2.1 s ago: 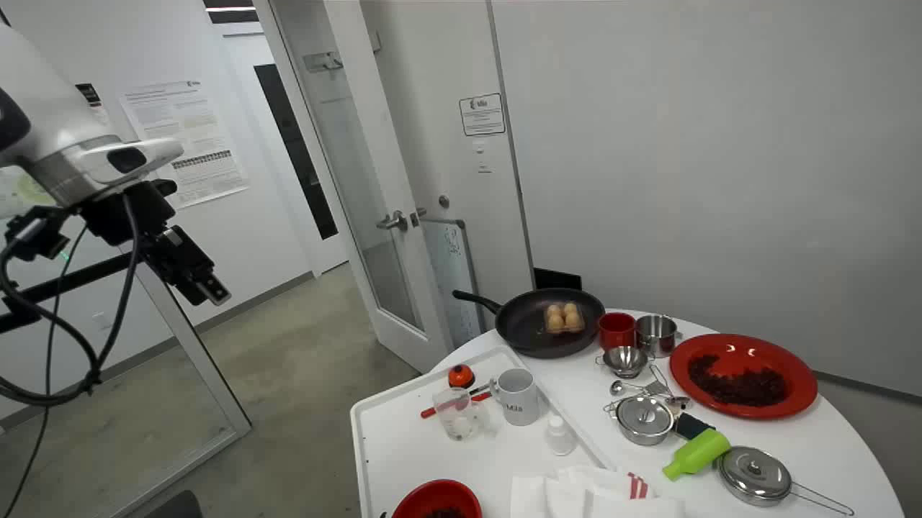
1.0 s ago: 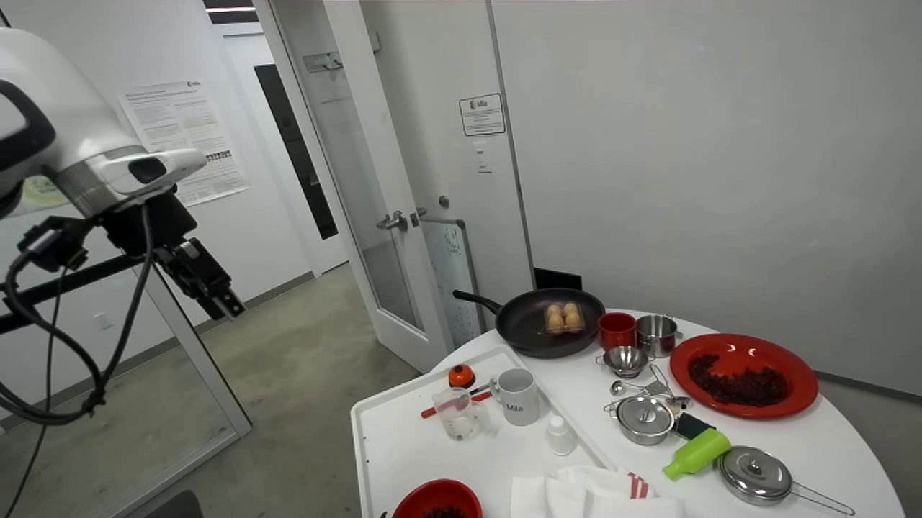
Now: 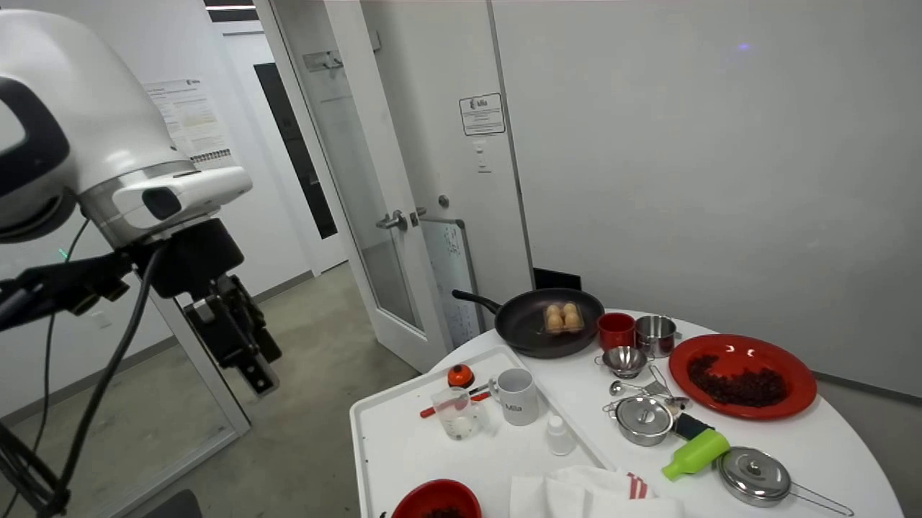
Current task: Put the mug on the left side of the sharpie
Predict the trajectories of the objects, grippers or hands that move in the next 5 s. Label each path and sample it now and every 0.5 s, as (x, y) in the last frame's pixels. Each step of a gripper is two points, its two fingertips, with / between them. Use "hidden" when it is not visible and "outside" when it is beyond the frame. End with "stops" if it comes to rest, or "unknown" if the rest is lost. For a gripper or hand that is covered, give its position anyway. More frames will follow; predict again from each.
gripper: (278, 389)/(281, 361) (223, 462)/(271, 384) (237, 362)/(260, 325) (276, 303)/(269, 296) (293, 298)/(282, 292) (328, 326)/(323, 318) (357, 400)/(358, 378) (356, 464)/(359, 427) (388, 444)/(365, 413) (394, 443)/(366, 415) (431, 485)/(402, 453)

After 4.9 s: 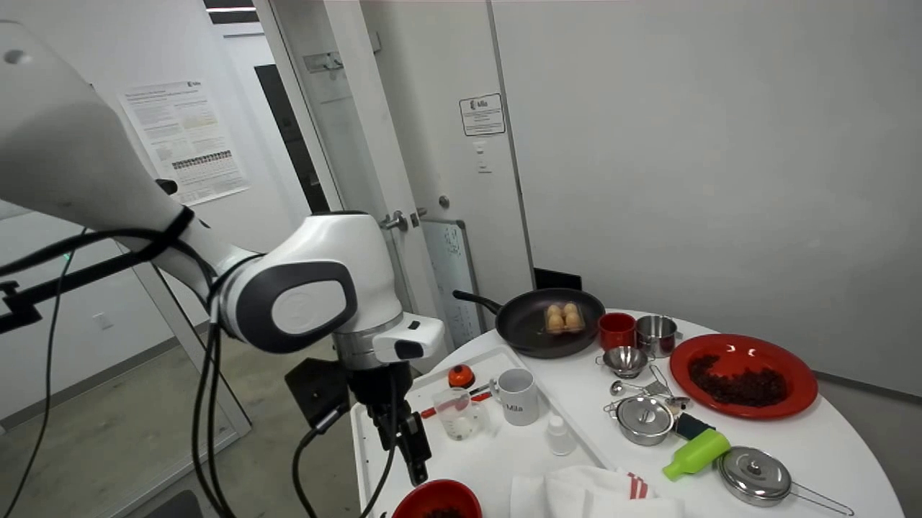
gray-capped pepper shaker: hidden hidden hidden hidden hidden hidden hidden hidden hidden (509, 473) (474, 427)
gripper: (424, 481)/(395, 449) outside/(435, 487) outside outside outside outside outside outside outside (503, 470)/(494, 457) (472, 413)/(461, 406)

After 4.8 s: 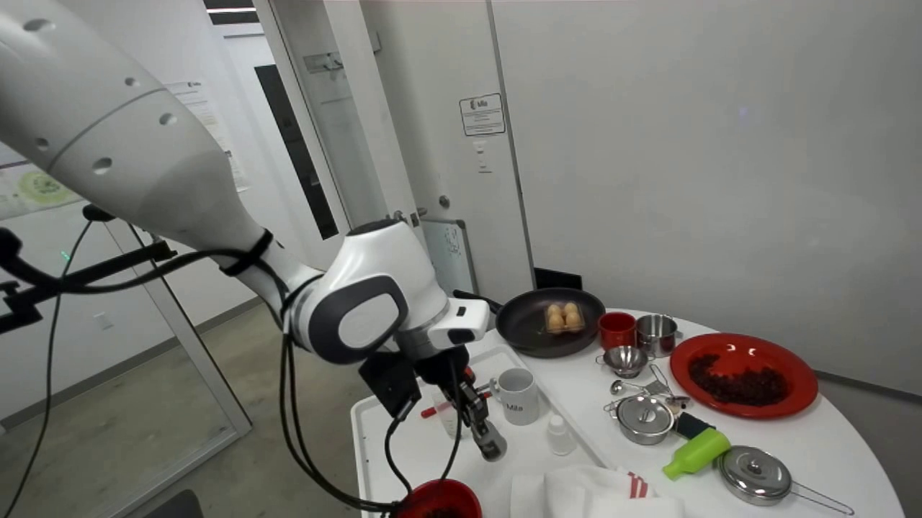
gray-capped pepper shaker: (491, 443) (448, 403) (429, 409) (412, 418) (413, 440) (413, 459) (416, 468) stops
gripper: (486, 434)/(475, 425) (446, 387)/(434, 383) (410, 381)/(397, 380) (411, 399)/(398, 399) (416, 425)/(402, 425) (417, 445)/(404, 444) (419, 460)/(406, 458) (430, 457)/(402, 454) (456, 439)/(419, 431) (508, 403)/(472, 391) (518, 377)/(485, 365)

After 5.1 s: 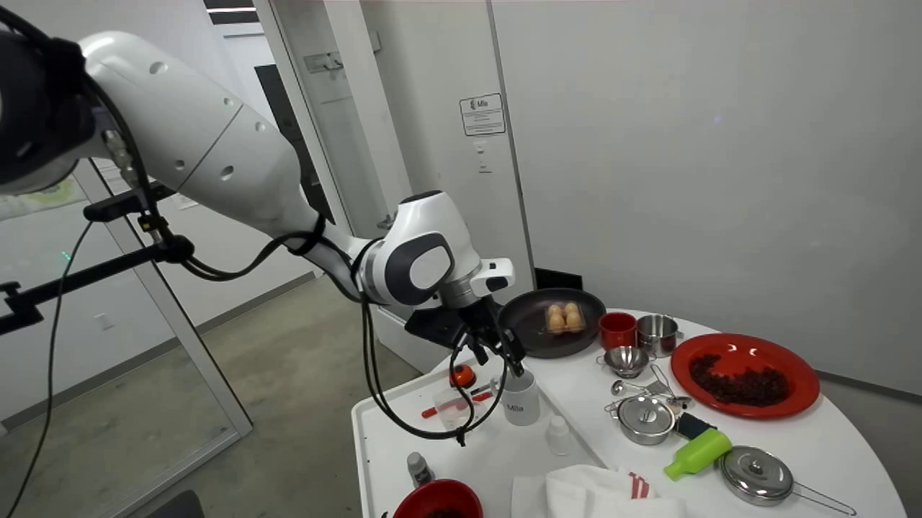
small white bottle: (559, 436) (559, 436) (559, 436) (559, 436) (559, 436) (559, 436) (559, 436) (562, 434) (560, 414) (545, 381) (509, 355)
gripper: (519, 376)/(486, 364) (522, 377)/(489, 365) (543, 412)/(511, 397) (551, 409)/(520, 394) (567, 416)/(536, 400) (571, 435)/(540, 417) (568, 440)/(540, 421) (566, 433)/(554, 425) (567, 416)/(556, 409) (554, 373)/(542, 368) (517, 348)/(503, 346)

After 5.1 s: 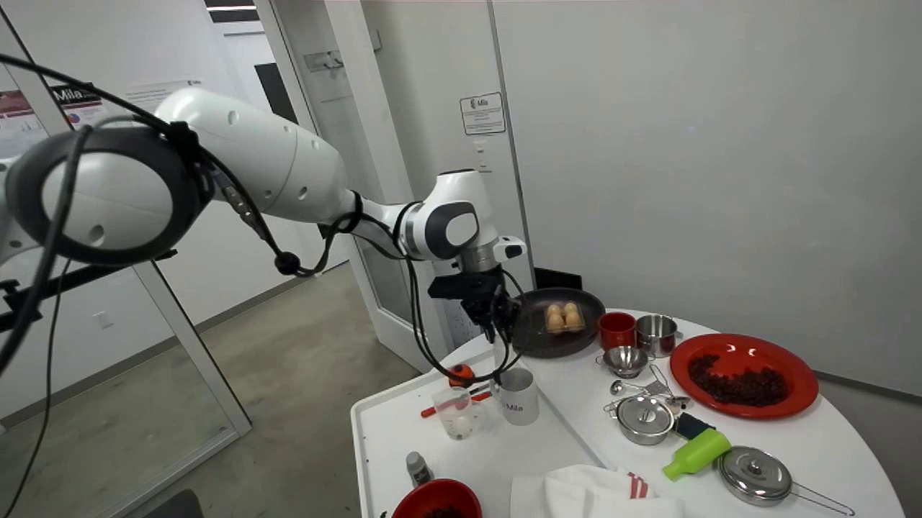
small white bottle: (503, 353) (468, 353) (439, 357) (434, 378) (416, 393) (432, 396) (435, 400) (428, 406) (418, 412) (423, 417) (434, 421)
gripper: (511, 345)/(497, 344) (474, 343)/(460, 345) (447, 347)/(433, 350) (442, 370)/(427, 373) (421, 386)/(404, 387) (443, 384)/(427, 387) (448, 393)/(433, 395) (435, 396)/(420, 399) (427, 402)/(412, 404) (431, 408)/(416, 411) (444, 409)/(429, 411)

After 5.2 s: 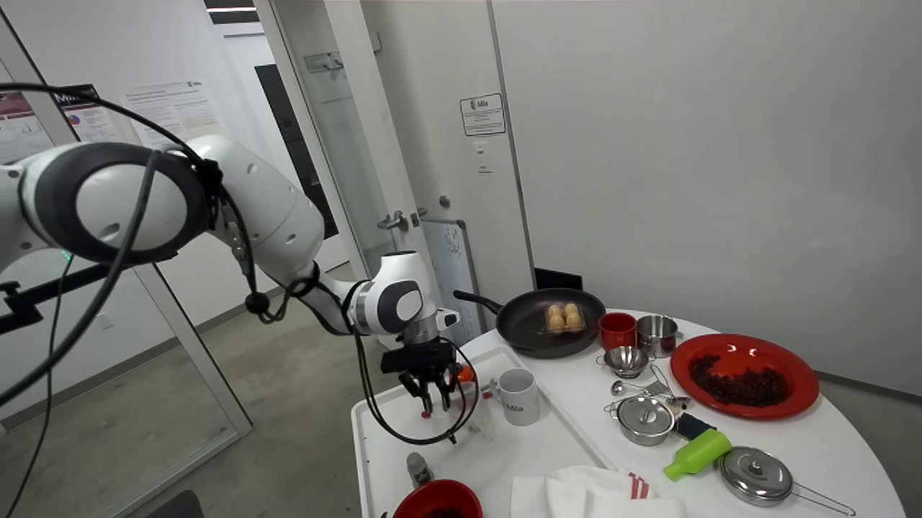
clear plastic measuring cup: (471, 417) (477, 417) (479, 417) (481, 420) (489, 433) (496, 439) (502, 445) stops
gripper: (447, 409)/(433, 411) (447, 416)/(433, 417) (453, 413)/(427, 416) (468, 396)/(430, 402) (484, 380)/(445, 384) (489, 375)/(450, 378) (518, 382)/(479, 380) (530, 409)/(493, 397) (508, 439)/(483, 410) (500, 445)/(478, 413) (502, 456)/(479, 423)

